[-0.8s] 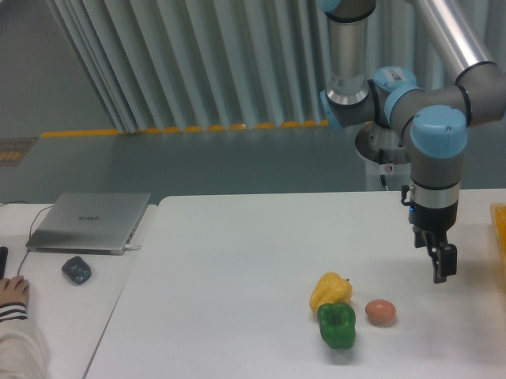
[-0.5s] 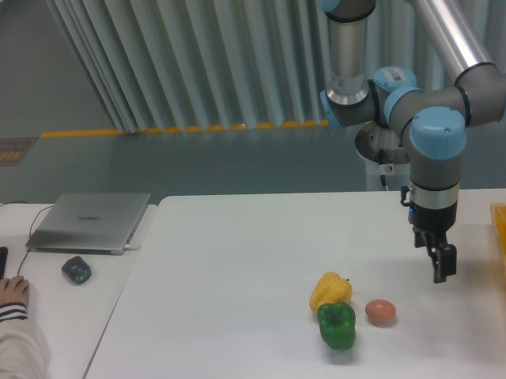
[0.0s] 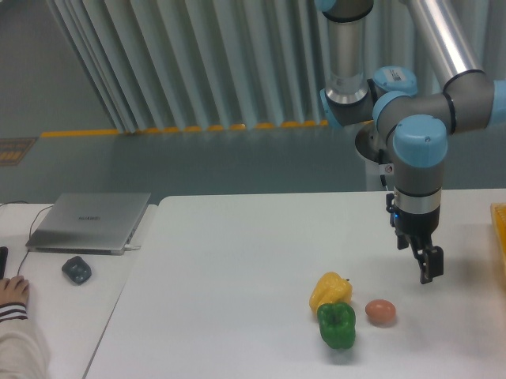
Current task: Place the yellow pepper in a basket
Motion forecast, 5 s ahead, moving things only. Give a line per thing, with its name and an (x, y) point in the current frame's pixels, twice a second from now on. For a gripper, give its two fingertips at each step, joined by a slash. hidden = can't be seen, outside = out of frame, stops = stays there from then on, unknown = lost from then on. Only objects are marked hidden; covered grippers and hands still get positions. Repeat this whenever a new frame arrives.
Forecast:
yellow bell pepper: (330, 294) (330, 294) (330, 294) (330, 294) (330, 294) (330, 295) (328, 294) (326, 294) (330, 281) (356, 267) hidden
gripper: (426, 281)/(404, 250) (402, 281)/(373, 254) (380, 278)/(347, 256) (368, 285)/(331, 268) (345, 293)/(311, 274) (346, 301)/(313, 281) (351, 305)/(318, 286) (341, 304)/(322, 292) (340, 288)/(325, 275) (364, 273)/(353, 258) (418, 272)/(406, 256)

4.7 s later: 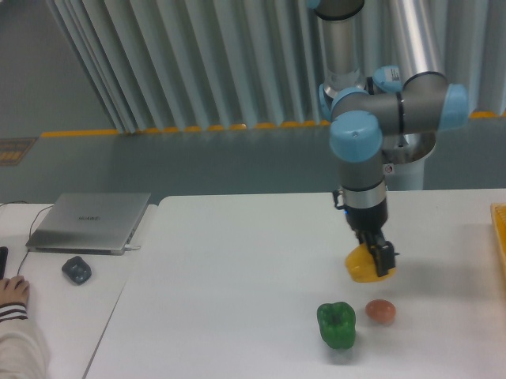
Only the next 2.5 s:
gripper: (376, 272)/(366, 256) (442, 270)/(428, 254) outside/(497, 257) outside outside outside

